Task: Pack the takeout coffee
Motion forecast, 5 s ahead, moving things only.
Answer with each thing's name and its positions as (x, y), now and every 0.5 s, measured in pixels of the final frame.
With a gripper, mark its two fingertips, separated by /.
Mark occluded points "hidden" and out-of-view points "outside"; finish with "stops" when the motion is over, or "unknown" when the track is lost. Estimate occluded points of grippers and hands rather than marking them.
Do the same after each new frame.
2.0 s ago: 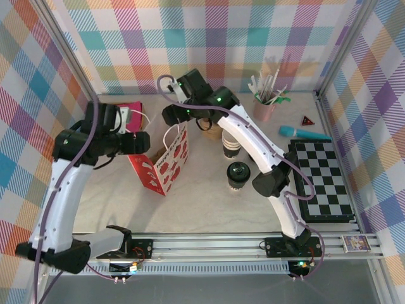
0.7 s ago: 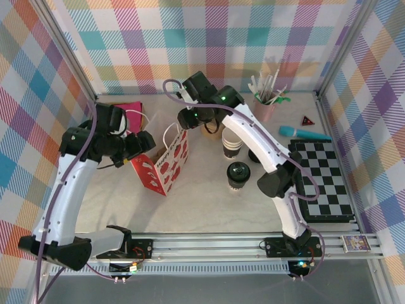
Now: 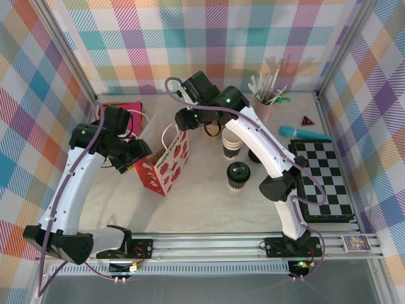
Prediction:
red and white paper bag: (162, 155) (166, 162) (170, 170) (175, 181) (169, 186) (168, 186) (167, 186) (166, 184) (166, 181) (166, 177) (166, 173)
brown pulp cup carrier: (164, 162) hidden hidden hidden (169, 184) (169, 184) (168, 184) (168, 183) (168, 182) (168, 180) (168, 178)
robot's left gripper: (132, 165)/(146, 156) (137, 159)/(138, 159) (141, 177)/(141, 177) (142, 176)/(142, 176) (133, 183)/(133, 183) (134, 188)/(134, 188) (134, 188)/(135, 187) (138, 186)/(138, 185) (141, 185)/(141, 185) (142, 183)/(142, 183) (143, 180)/(143, 180)
robot's right gripper: (181, 123)/(191, 119) (185, 118)/(196, 114) (194, 125)/(205, 121) (192, 130)/(205, 125) (196, 163)/(209, 155) (192, 177)/(204, 169) (166, 176)/(170, 173) (160, 187)/(160, 186) (151, 185)/(151, 185) (155, 175)/(155, 174) (162, 176)/(162, 176)

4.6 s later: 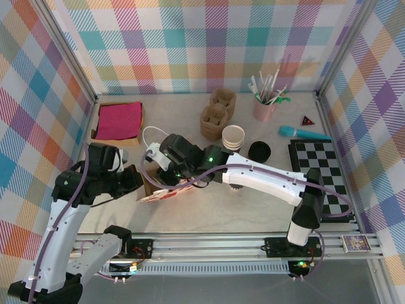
red and white paper bag: (166, 177) (166, 172) (166, 167) (158, 161) (158, 164) (162, 167) (168, 167) (171, 167) (171, 168) stops
brown pulp cup carrier: (168, 180) (168, 178) (168, 176) (162, 170) (161, 172) (165, 175) (169, 177) (171, 177) (173, 179) stops
robot's left gripper: (142, 182)/(142, 182) (143, 180)/(143, 180) (144, 175)/(144, 175) (144, 173)/(144, 173) (146, 174)/(146, 174) (146, 175)/(146, 175) (144, 175)/(144, 175) (143, 175)/(143, 175) (142, 176)/(142, 175) (143, 176)/(143, 176) (144, 172)/(145, 172)
robot's right gripper: (156, 176)/(156, 176) (162, 175)/(162, 175) (166, 177)/(166, 177) (166, 171)/(166, 170) (164, 171)/(164, 170) (165, 180)/(165, 179) (171, 185)/(171, 185) (166, 188)/(167, 188) (167, 190)/(167, 190) (169, 189)/(169, 189) (166, 179)/(169, 175)

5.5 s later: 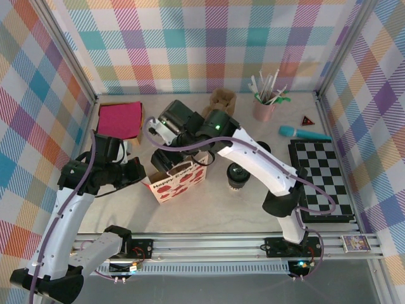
robot's left gripper: (144, 174)/(144, 174) (147, 173)/(149, 172) (135, 160)/(150, 151) (129, 154)/(147, 149) (143, 137)/(155, 135) (142, 136)/(157, 133) (149, 142)/(163, 139) (152, 143)/(158, 143) (155, 149)/(156, 149) (155, 155)/(155, 155) (156, 158)/(156, 157)
robot's right gripper: (157, 164)/(170, 153) (183, 130)/(209, 122) (200, 131)/(228, 128) (217, 144)/(245, 142) (219, 150)/(246, 149) (224, 162)/(251, 161) (227, 168)/(254, 167) (231, 174)/(258, 174) (229, 168)/(254, 169) (226, 169)/(250, 169) (226, 172)/(251, 173)

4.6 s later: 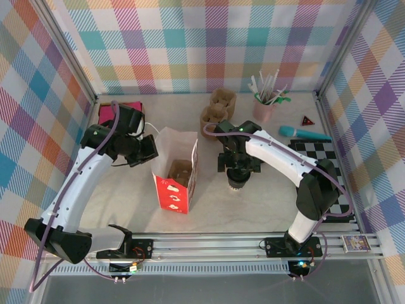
robot's right gripper: (226, 170)/(251, 171) (226, 172)/(250, 173) (227, 173)/(251, 173) (227, 172)/(251, 172) (227, 174)/(250, 174) (225, 177)/(248, 176) (227, 178)/(247, 177) (225, 178)/(248, 177) (224, 180)/(247, 179) stops

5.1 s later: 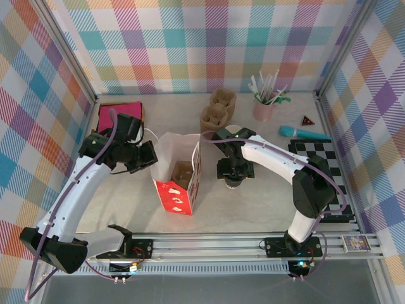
red and white paper bag: (177, 173) (181, 172) (184, 168) (187, 163) (189, 161) (189, 161) (192, 161) (196, 161) (197, 163) (199, 164) (199, 167)
brown pulp cup carrier: (182, 180) (185, 179) (187, 175) (187, 169) (186, 167) (185, 165) (188, 166) (192, 166) (193, 167) stops
black lidded coffee cup: (234, 174) (233, 155) (224, 137) (213, 121) (193, 122) (192, 134) (192, 140) (192, 147) (193, 150) (195, 153) (194, 158)
robot's left gripper: (154, 161)/(155, 161) (159, 161)/(159, 161) (164, 159)/(164, 159) (167, 154)/(168, 154) (168, 152)/(169, 152) (171, 151)/(171, 151) (174, 148)/(174, 148) (177, 152)/(178, 152) (179, 154)/(180, 154) stops
robot's right gripper: (224, 178)/(244, 177) (222, 159)/(243, 159) (223, 131)/(246, 133) (207, 122)/(229, 124) (189, 121)/(210, 124) (185, 136)/(208, 135) (192, 150)/(215, 147) (189, 151)/(211, 146) (193, 165)/(213, 159) (190, 159)/(211, 155) (190, 165)/(210, 161)

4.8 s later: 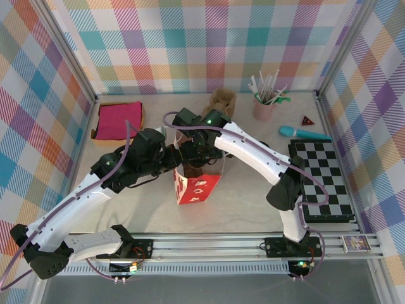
red and white paper bag: (198, 165) (200, 170) (199, 170) (195, 172) (190, 173) (185, 174) (182, 176) (181, 175) (180, 175) stops
black lidded coffee cup: (193, 154) (196, 164) (194, 165) (192, 165) (190, 165) (181, 168) (177, 174) (175, 173) stops
robot's left gripper: (180, 157)/(180, 157) (180, 157)/(180, 157) (179, 158)/(179, 158) (177, 160)/(178, 160) (160, 166)/(175, 160) (134, 166)/(148, 157) (132, 162)/(145, 153) (138, 162)/(149, 155) (139, 162)/(148, 156) (142, 162)/(146, 159) (141, 164)/(148, 161)
robot's right gripper: (188, 160)/(209, 156) (191, 170)/(211, 165) (189, 172)/(210, 167) (184, 168)/(203, 164) (181, 169)/(201, 165) (174, 173)/(194, 167) (173, 180)/(192, 174) (170, 179)/(190, 173) stops

